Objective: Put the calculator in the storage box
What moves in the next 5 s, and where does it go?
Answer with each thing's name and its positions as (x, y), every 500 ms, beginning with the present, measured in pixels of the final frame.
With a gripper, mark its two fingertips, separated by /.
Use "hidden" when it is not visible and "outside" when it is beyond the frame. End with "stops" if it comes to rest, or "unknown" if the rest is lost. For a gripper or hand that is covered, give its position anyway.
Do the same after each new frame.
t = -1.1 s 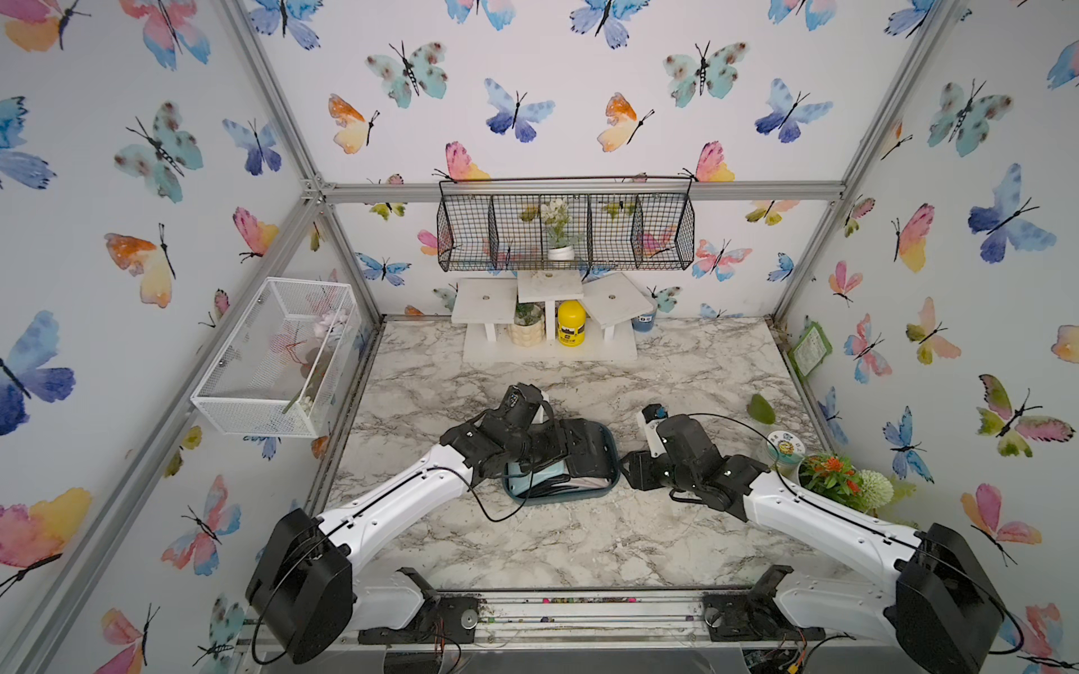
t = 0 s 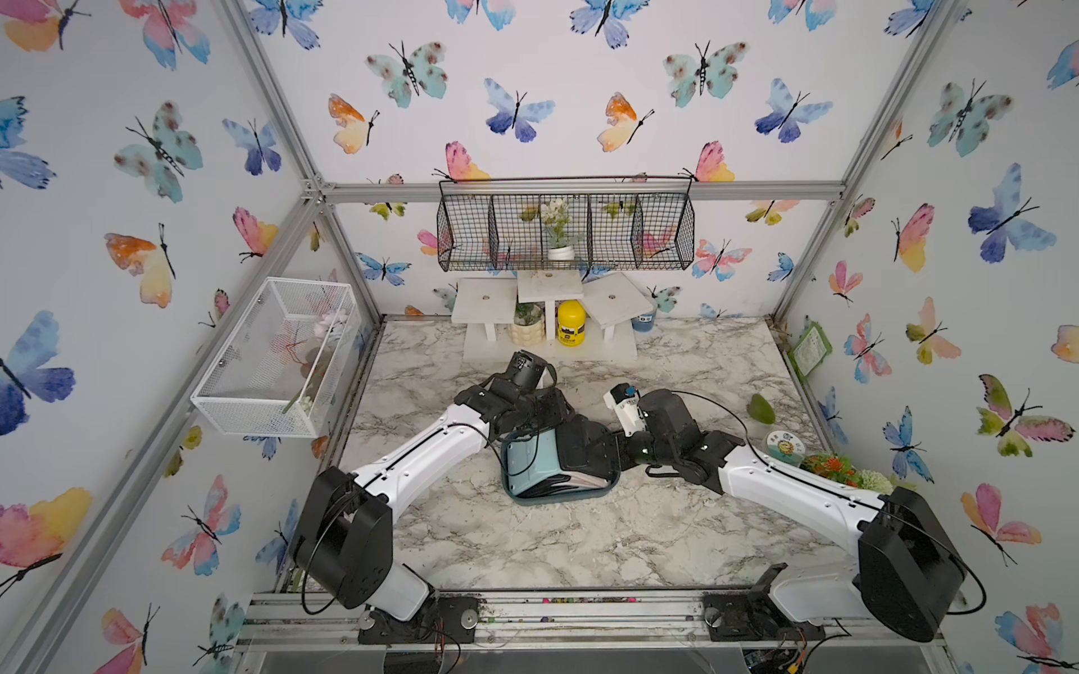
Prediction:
robot's left gripper: (557, 419)/(574, 412) (553, 416)/(576, 408) (524, 401)/(564, 390) (481, 419)/(523, 412) (456, 448)/(498, 439) (417, 434)/(460, 414) (379, 441)/(417, 414) (382, 451)/(423, 431) (400, 431)/(441, 423) (416, 423)/(458, 421) (420, 415)/(462, 415)
robot's right gripper: (587, 447)/(599, 443) (589, 447)/(602, 442) (595, 441)/(620, 432) (610, 448)/(643, 435) (631, 455)/(668, 443) (642, 435)/(684, 422) (674, 412)/(721, 404) (723, 409)/(770, 416) (720, 412)/(764, 421) (712, 411)/(755, 417) (712, 407)/(754, 412)

